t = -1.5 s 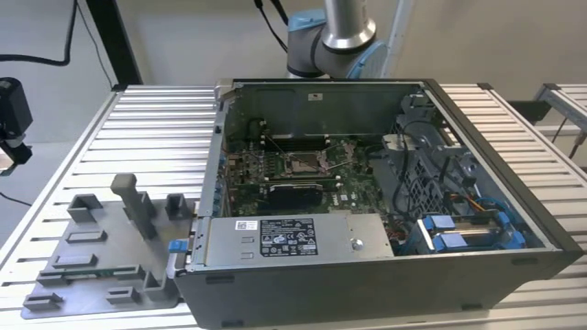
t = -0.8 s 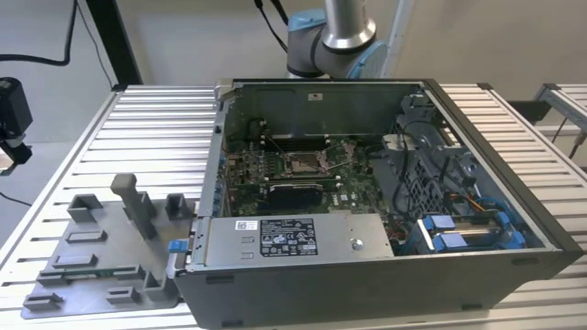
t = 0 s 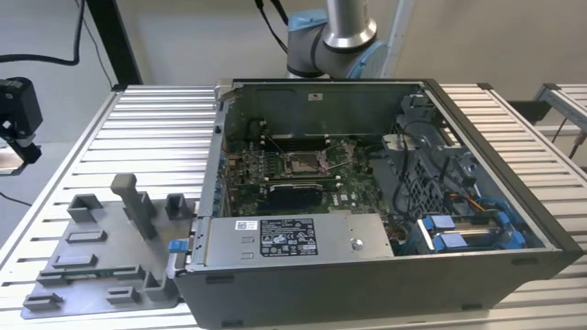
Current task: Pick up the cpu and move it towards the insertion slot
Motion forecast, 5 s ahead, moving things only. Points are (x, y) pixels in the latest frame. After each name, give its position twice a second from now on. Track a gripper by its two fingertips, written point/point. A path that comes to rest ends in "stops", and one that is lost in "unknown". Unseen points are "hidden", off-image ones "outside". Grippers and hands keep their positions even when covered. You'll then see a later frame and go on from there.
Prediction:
square CPU chip: (6, 161) (20, 161) (33, 160) (46, 160) (60, 159) (73, 158) (87, 158) (104, 157) (122, 157) (140, 156) (157, 155)
black two-finger gripper: (0, 162)/(31, 159) (9, 162)/(45, 159) (19, 161)/(58, 158) (28, 161)/(72, 158) (41, 160)/(85, 157) (55, 160)/(98, 157) (69, 160)/(110, 157) (85, 159)/(127, 157) (103, 158)/(145, 156) (121, 158)/(163, 156) (137, 157)/(179, 155)

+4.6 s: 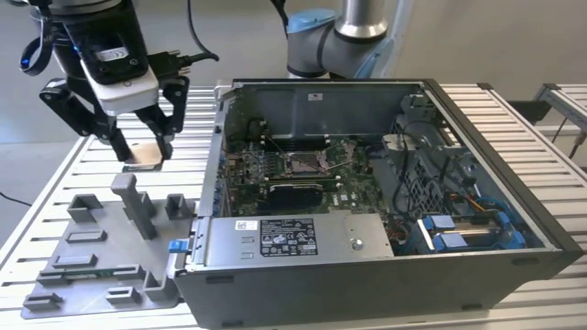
square CPU chip: (144, 156) (160, 155) (176, 155) (191, 154) (210, 154) (234, 153) (255, 152) (274, 151) (291, 150) (301, 149) (305, 148)
black two-finger gripper: (125, 158)/(167, 156) (141, 157)/(182, 155) (156, 157)/(198, 155) (172, 156)/(214, 154) (191, 156)/(232, 154) (214, 155)/(255, 153) (234, 154)/(276, 153) (254, 154)/(295, 152) (271, 153)/(312, 151) (281, 153)/(321, 151) (285, 152)/(325, 150)

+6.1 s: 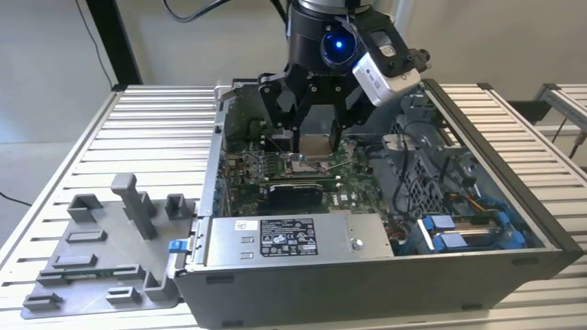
square CPU chip: (315, 147) (316, 140) (314, 129) (312, 122) (310, 115) (308, 110) (308, 105) (309, 103) stops
black two-finger gripper: (295, 149)/(335, 148) (296, 143)/(335, 142) (296, 133)/(332, 131) (295, 125)/(329, 124) (293, 118)/(327, 117) (292, 112)/(324, 111) (292, 107)/(323, 107) (293, 106)/(324, 105) stops

